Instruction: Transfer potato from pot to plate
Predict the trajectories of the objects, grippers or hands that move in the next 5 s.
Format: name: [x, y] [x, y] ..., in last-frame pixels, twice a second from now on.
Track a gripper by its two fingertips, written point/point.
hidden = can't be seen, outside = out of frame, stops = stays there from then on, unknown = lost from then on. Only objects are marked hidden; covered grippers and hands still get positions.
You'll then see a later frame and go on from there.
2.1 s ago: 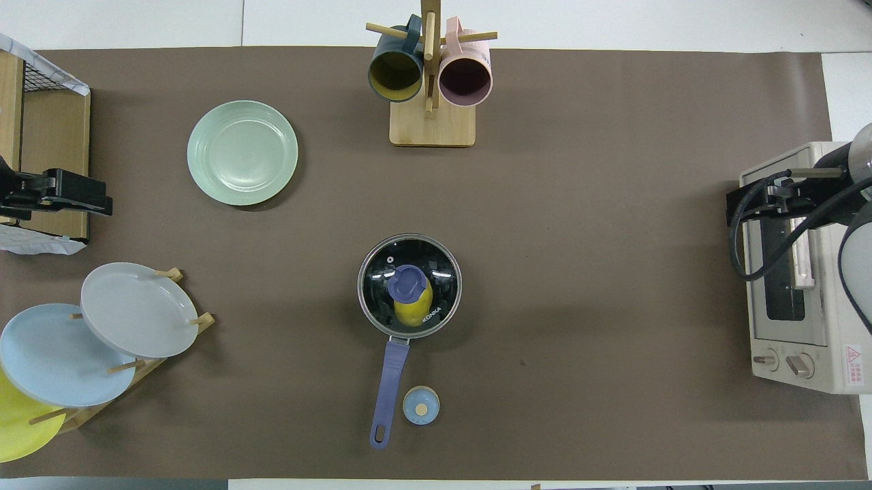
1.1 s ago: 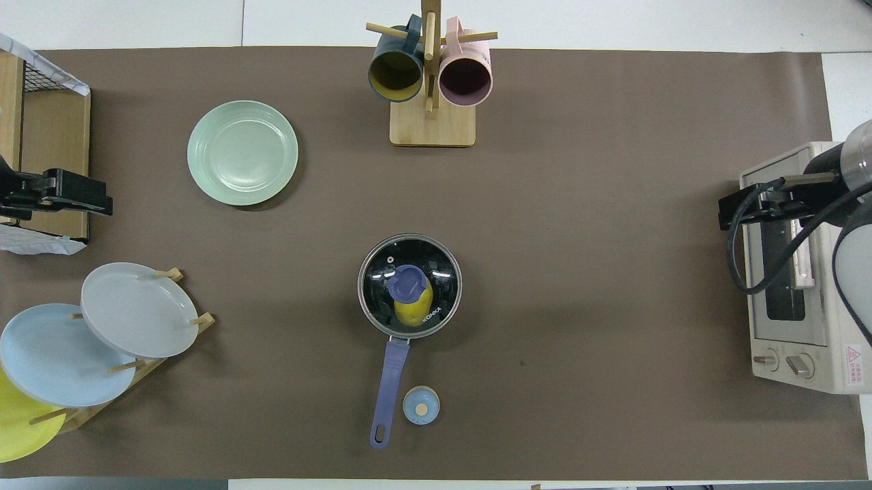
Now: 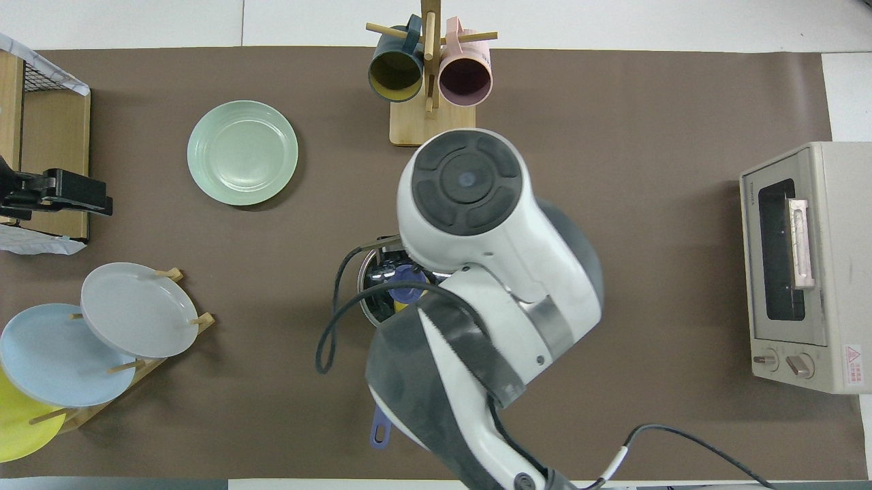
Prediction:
glass lid with blue knob: [409, 284] [409, 284] [409, 284] [409, 284] [410, 283] [491, 258] [577, 232] [631, 219] [632, 225] stops
robot's left gripper: [103, 205]/[26, 210] [103, 205]/[26, 210] [103, 205]/[26, 210] [103, 205]/[26, 210] [103, 205]/[26, 210] [103, 205]/[26, 210] [103, 205]/[26, 210] [103, 205]/[26, 210] [103, 205]/[26, 210] [146, 214]/[68, 211] [360, 261]/[293, 264]
robot's right gripper: [467, 244]/[404, 255] [433, 266]/[378, 280] [431, 270]/[380, 285] [429, 273]/[384, 285] [424, 274]/[388, 284] [437, 260]/[400, 272] [594, 183]/[558, 197] [652, 206]/[620, 219] [651, 210]/[620, 223] [676, 190]/[626, 206] [792, 205]/[722, 214]

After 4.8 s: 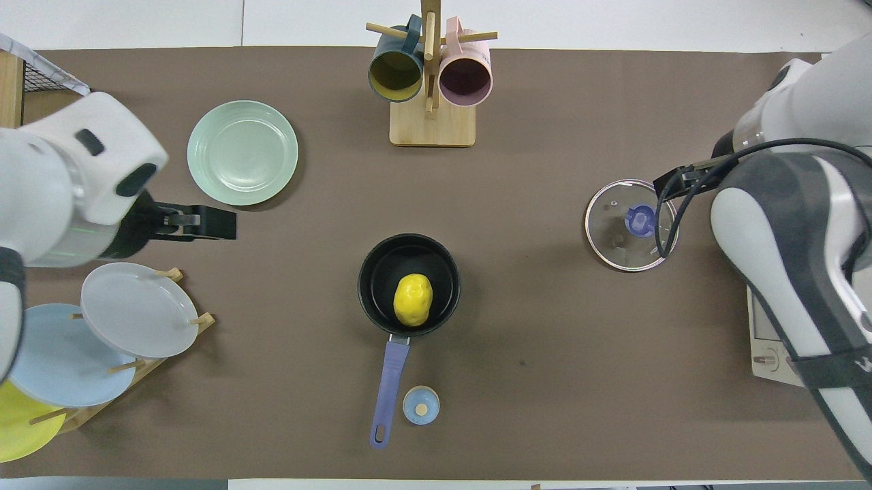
yellow potato: [413, 299] [413, 299] [413, 299] [413, 299] [413, 299] [415, 299] [401, 287] [319, 237] [220, 175] [232, 156] [239, 159]
robot's left gripper: [271, 233]/[197, 235] [416, 275]/[360, 280] [434, 282]/[383, 286] [436, 290]/[387, 294] [441, 295]/[394, 298] [434, 294]/[401, 297] [421, 285]/[388, 290] [357, 226]/[318, 236] [224, 157]/[189, 164] [245, 148]/[213, 152] [251, 154]/[220, 157]
robot's right gripper: [746, 186]/[681, 199] [800, 214]/[729, 223] [798, 221]/[727, 228] [798, 221]/[727, 228] [803, 224]/[731, 230] stops

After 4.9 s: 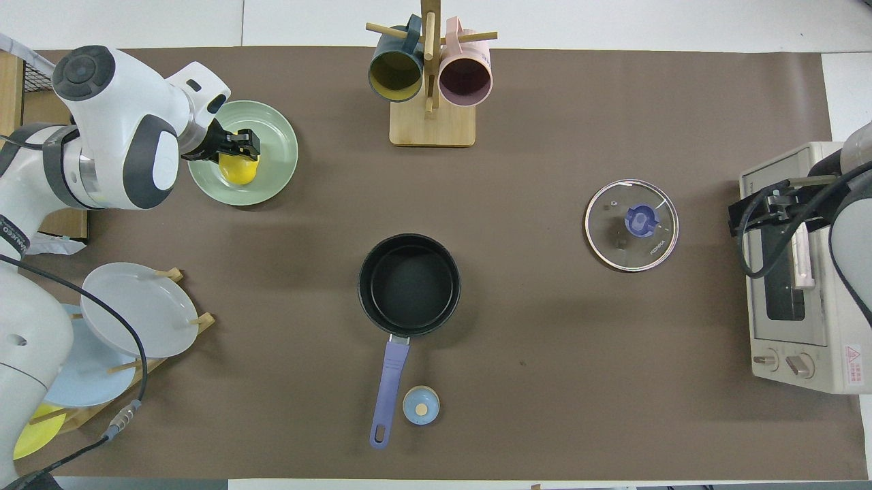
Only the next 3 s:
robot's left gripper: [251, 153]/[220, 156] [231, 136]/[180, 141] [120, 177]/[48, 186] [119, 217]/[46, 226] [114, 227]/[38, 235] [109, 235]/[32, 243] [112, 221]/[37, 229]

